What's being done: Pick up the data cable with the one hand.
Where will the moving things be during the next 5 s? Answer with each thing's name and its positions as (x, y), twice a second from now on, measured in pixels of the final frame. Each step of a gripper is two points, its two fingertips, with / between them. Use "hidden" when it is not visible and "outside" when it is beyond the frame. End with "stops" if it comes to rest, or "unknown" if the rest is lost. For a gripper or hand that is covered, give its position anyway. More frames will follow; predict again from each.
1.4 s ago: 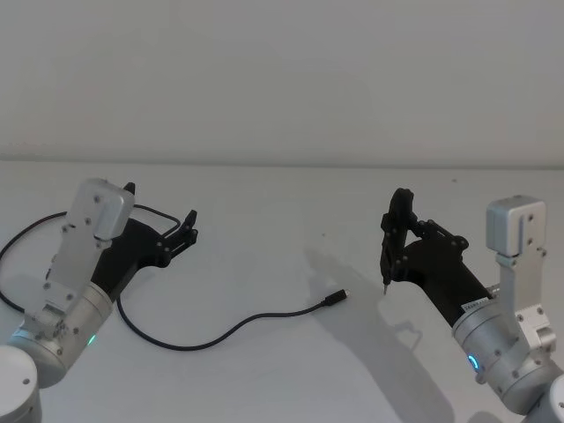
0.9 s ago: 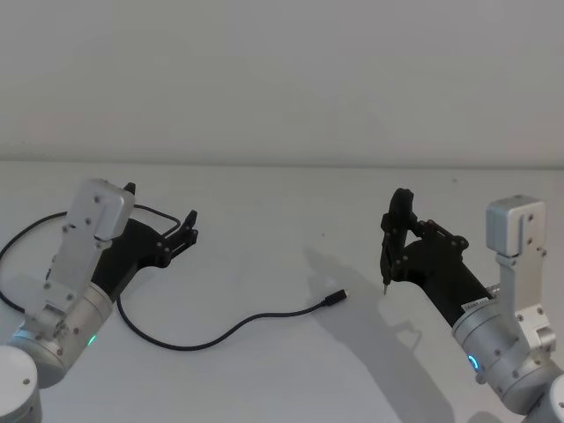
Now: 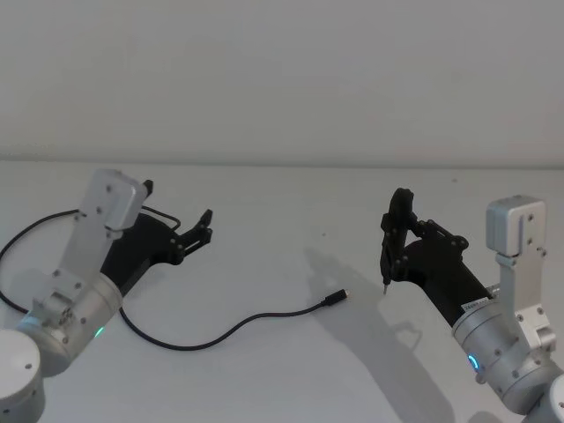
black test pen: (394, 238) (394, 238) (394, 238) (394, 238) (394, 238) (394, 238) (394, 238) (394, 238) (394, 238) (394, 238) (394, 223)
robot's left gripper: (152, 179)/(208, 210) (198, 186)/(247, 222) (235, 214)/(272, 258) (248, 254)/(274, 303) (252, 267)/(276, 315) (254, 279)/(279, 324) (256, 286)/(281, 330) (259, 292)/(281, 327) (264, 302)/(274, 317) (265, 307)/(267, 310) (268, 296)/(270, 299)

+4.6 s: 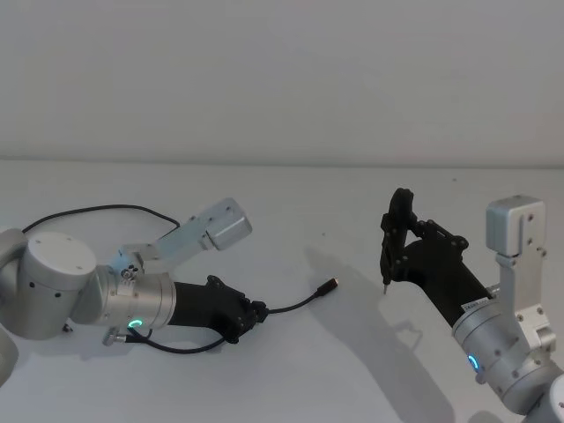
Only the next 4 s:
black data cable: (145, 278) (150, 272) (154, 266) (156, 263) (156, 263) stops
black test pen: (394, 238) (394, 219) (393, 200) (387, 184) (379, 181) (377, 181) (379, 177) stops
robot's left gripper: (265, 307)/(267, 310) (270, 290)/(272, 293) (278, 273)/(280, 277) (281, 268)/(283, 271) stops
robot's right gripper: (386, 214)/(402, 209) (387, 207)/(404, 202) (388, 177)/(405, 172) (382, 153)/(400, 149) (374, 156)/(391, 152) stops

